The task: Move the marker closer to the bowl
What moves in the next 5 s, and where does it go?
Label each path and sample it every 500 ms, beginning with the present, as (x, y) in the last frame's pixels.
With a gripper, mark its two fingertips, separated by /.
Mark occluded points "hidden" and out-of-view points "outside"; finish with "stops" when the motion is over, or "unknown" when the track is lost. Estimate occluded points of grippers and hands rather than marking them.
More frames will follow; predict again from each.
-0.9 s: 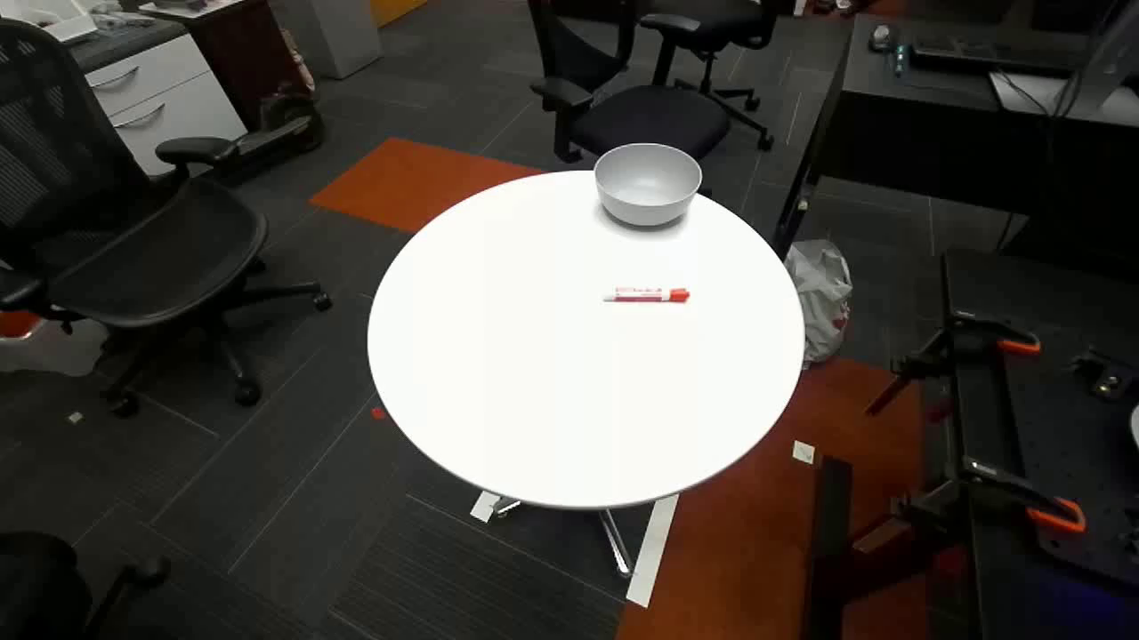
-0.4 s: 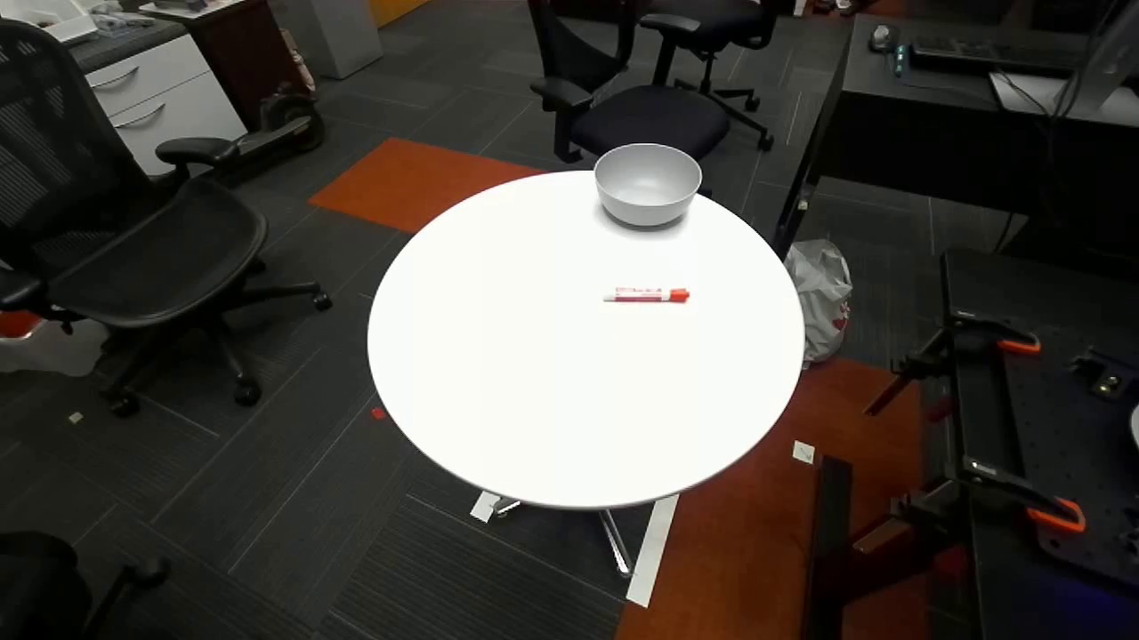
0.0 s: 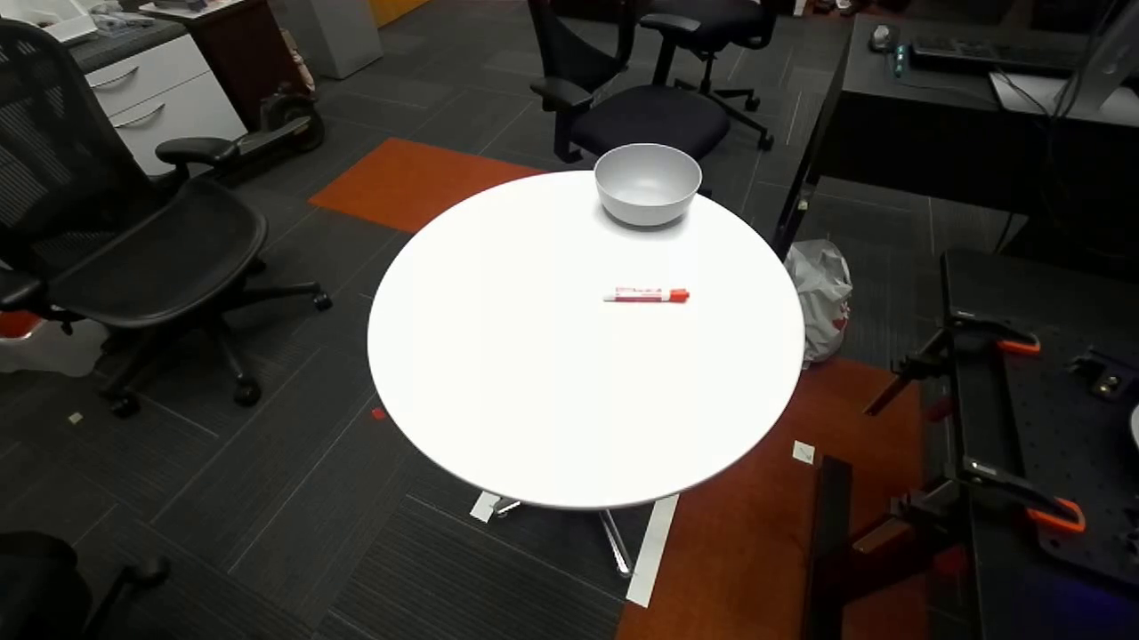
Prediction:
red and white marker: (646, 295) (646, 295) (646, 295) (646, 295) (646, 295) (646, 295) (654, 277) (666, 251) (682, 224) (684, 234) (686, 243)
gripper: outside (742, 103)/(757, 159) (674, 181)/(683, 232) (650, 232)/(658, 279) (644, 266)/(652, 313) (643, 285)/(650, 326) (641, 292)/(643, 306) (647, 280)/(648, 289) (677, 222)/(676, 231) (686, 226)/(684, 234) (692, 220)/(684, 239)

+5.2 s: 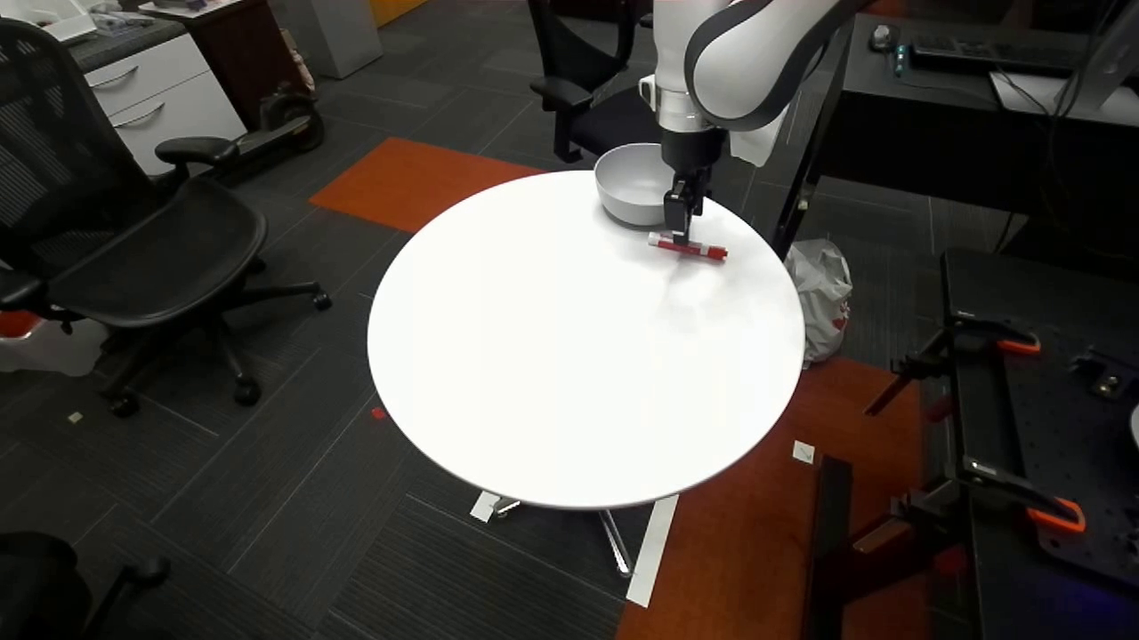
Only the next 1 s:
gripper: (694, 214)/(682, 241) (695, 203)/(679, 240) (713, 173)/(695, 212)

